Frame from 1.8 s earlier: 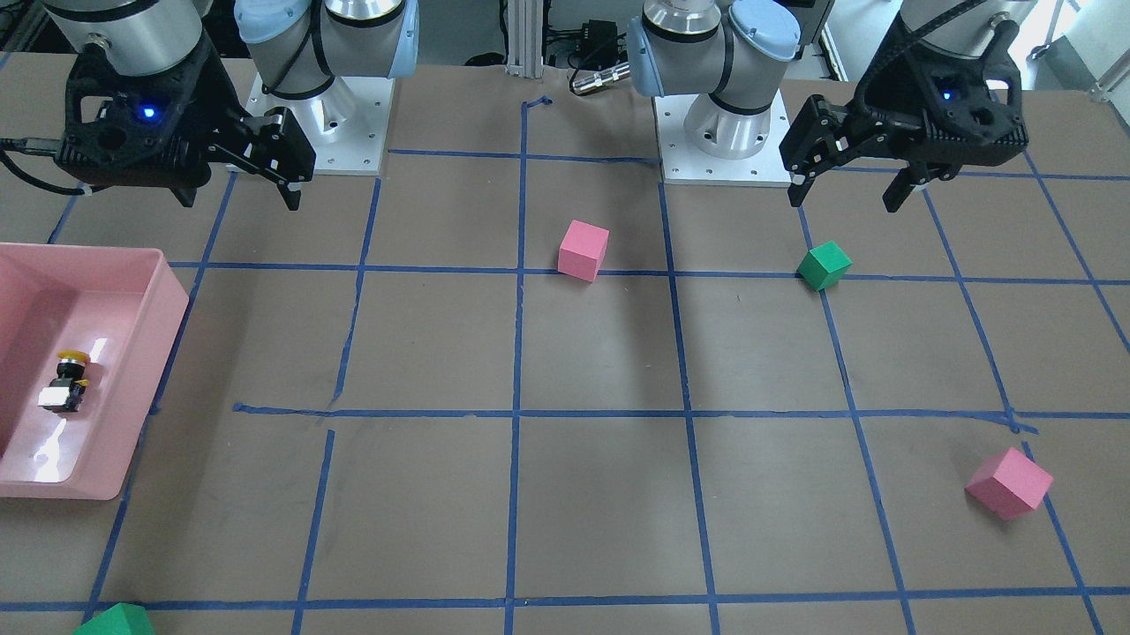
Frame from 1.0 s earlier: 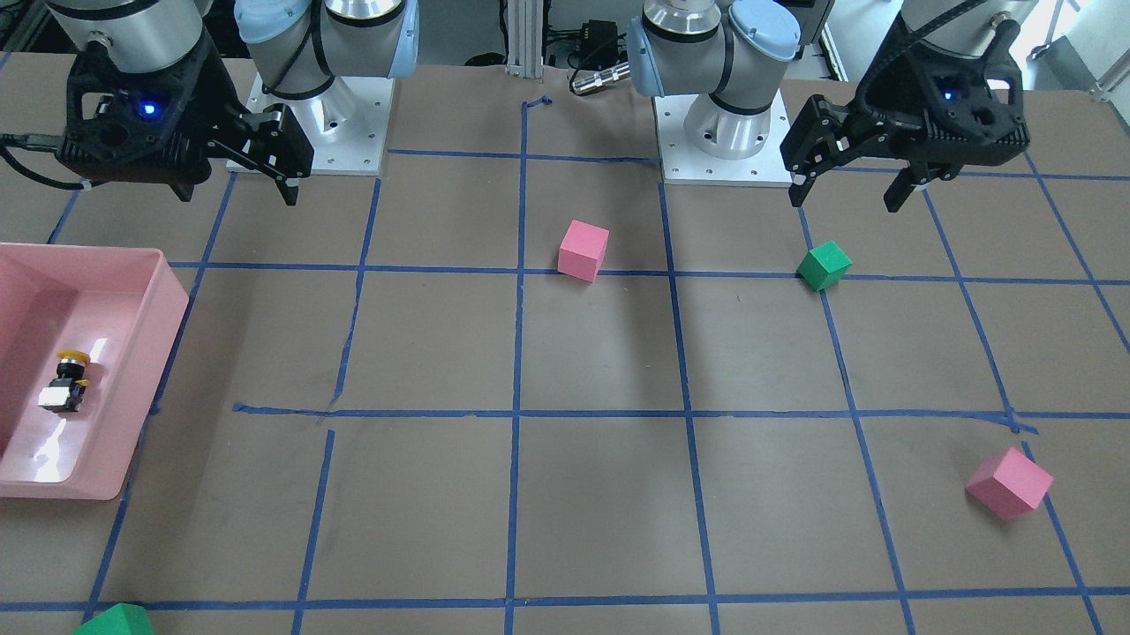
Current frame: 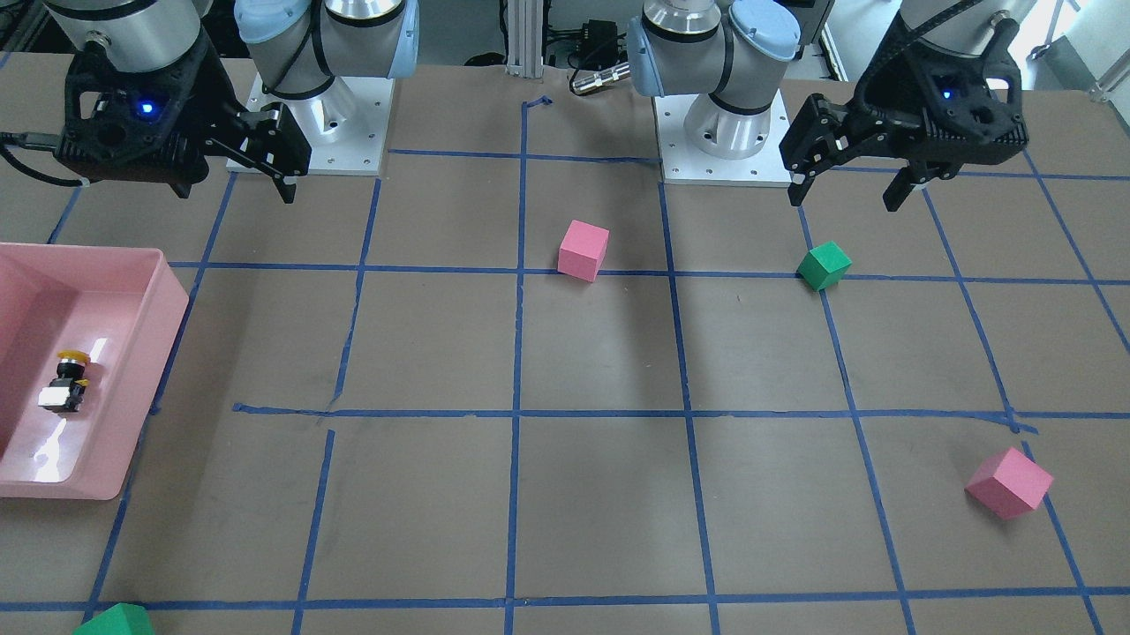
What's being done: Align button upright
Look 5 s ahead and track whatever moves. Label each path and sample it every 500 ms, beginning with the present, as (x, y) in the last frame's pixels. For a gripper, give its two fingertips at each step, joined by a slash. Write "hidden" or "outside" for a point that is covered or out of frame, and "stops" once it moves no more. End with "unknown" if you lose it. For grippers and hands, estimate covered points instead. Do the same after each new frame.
yellow-capped push button: (67, 383) (67, 383) (67, 383) (67, 383) (67, 383) (67, 383) (67, 383) (67, 383) (60, 377) (38, 361) (34, 354)
robot's left gripper: (881, 208)/(795, 203) (880, 207)/(794, 203) (881, 207)/(794, 203) (881, 207)/(795, 203) (883, 207)/(796, 203) (883, 208)/(797, 204) (886, 208)/(799, 204) (885, 207)/(798, 203) (885, 207)/(798, 202) (878, 208)/(792, 205) (837, 214)/(750, 214)
robot's right gripper: (288, 196)/(193, 191) (260, 202)/(164, 196) (195, 214)/(98, 207) (86, 263)/outside (60, 327)/outside (82, 358)/(13, 343) (97, 371)/(32, 356) (101, 377)/(40, 364) (80, 371)/(60, 367) (56, 351)/(35, 345) (34, 331)/(10, 326)

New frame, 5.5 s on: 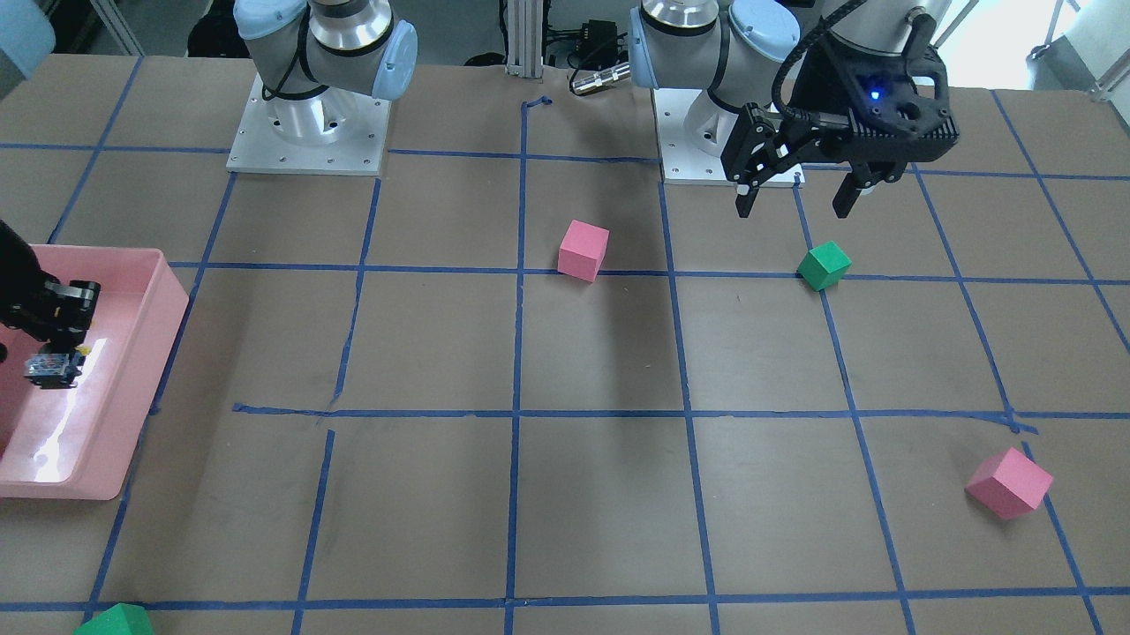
yellow-capped push button: (56, 362) (248, 395) (439, 429) (513, 453) (529, 460) (540, 464) stops
robot's left gripper: (832, 214)/(744, 215) (832, 214)/(744, 214) (833, 214)/(745, 214) (834, 213)/(746, 213) (834, 212)/(746, 213) (833, 212)/(745, 213) (833, 213)/(745, 213) (833, 212)/(745, 213) (830, 213)/(742, 213) (812, 234)/(727, 234) (761, 294)/(681, 293)
robot's right gripper: (85, 335)/(55, 333) (315, 369)/(288, 369) (458, 395)/(434, 397) (521, 426)/(499, 428) (531, 438)/(511, 440) (538, 437)/(517, 439) (546, 444)/(525, 446) (567, 436)/(502, 443) (488, 372)/(411, 382) (332, 260)/(240, 278) (305, 233)/(208, 251)

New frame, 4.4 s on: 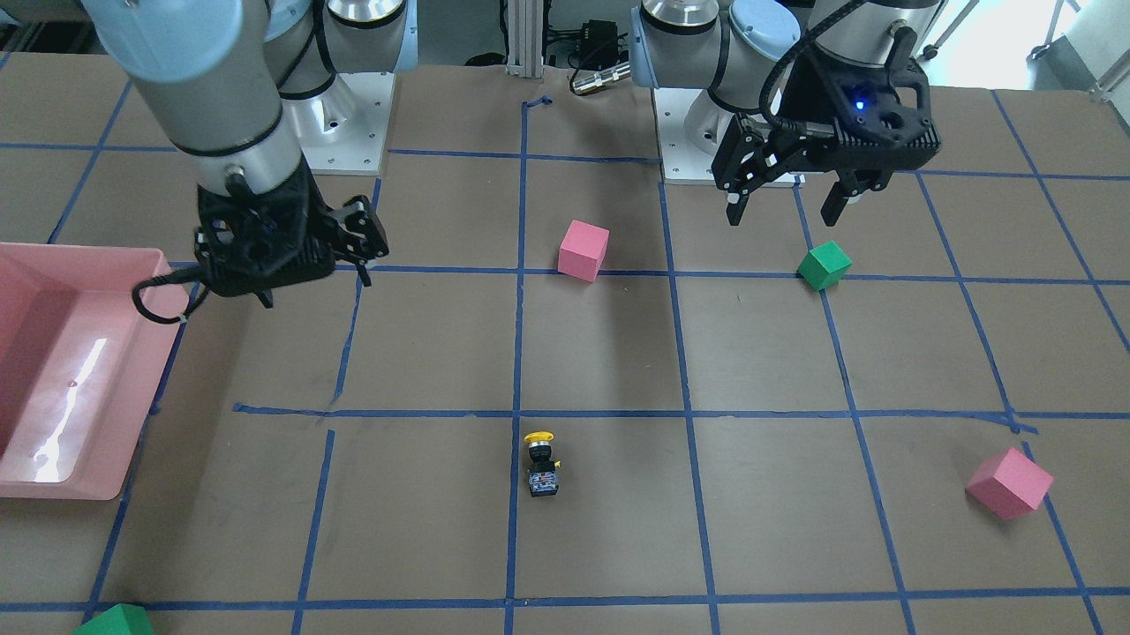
robot's left gripper: (819, 224)/(733, 225) (776, 277)/(694, 276) (722, 330)/(648, 330) (669, 361)/(603, 365) (636, 384)/(576, 391) (596, 403)/(542, 409) (578, 424)/(519, 429) (580, 436)/(516, 442) (573, 443)/(510, 448) (557, 452)/(526, 455) (551, 450)/(521, 452)
robot's right gripper: (363, 281)/(275, 300) (299, 239)/(202, 255) (332, 222)/(237, 244) (331, 215)/(236, 224) stops

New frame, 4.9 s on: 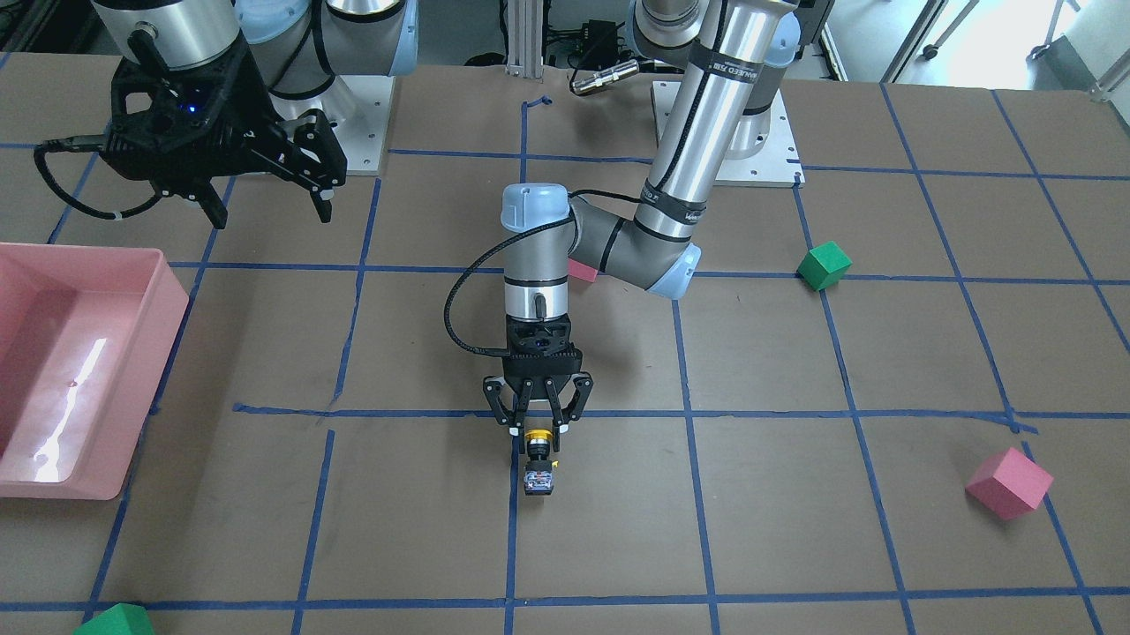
yellow-capped push button: (539, 462) (530, 434) (522, 407) (515, 387) (513, 390) stops
robot's left gripper: (552, 451)/(523, 453) (549, 437)/(519, 438) (547, 402)/(515, 402) (530, 361)/(500, 364) (525, 380)/(497, 393) (528, 381)/(505, 399) (514, 378)/(493, 397) (517, 375)/(496, 394) (531, 363)/(489, 398) (585, 341)/(529, 376) (675, 276)/(599, 281)

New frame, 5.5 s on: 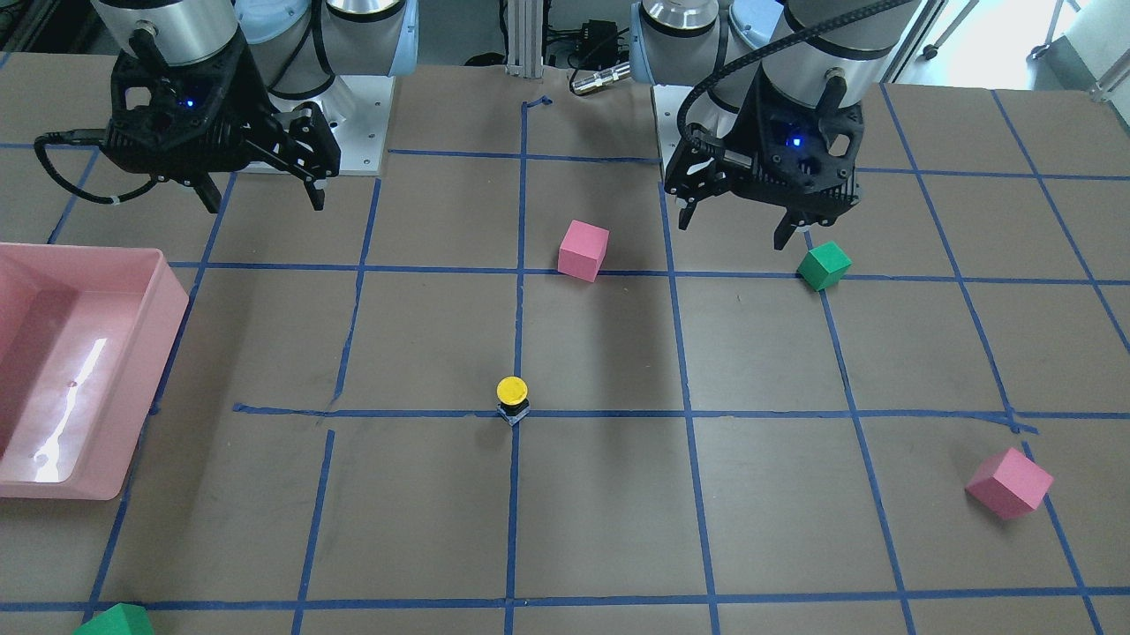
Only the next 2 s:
robot's left gripper: (772, 245)/(685, 228) (807, 263)/(716, 248) (802, 245)/(714, 236) (794, 235)/(709, 233) (794, 234)/(709, 233)

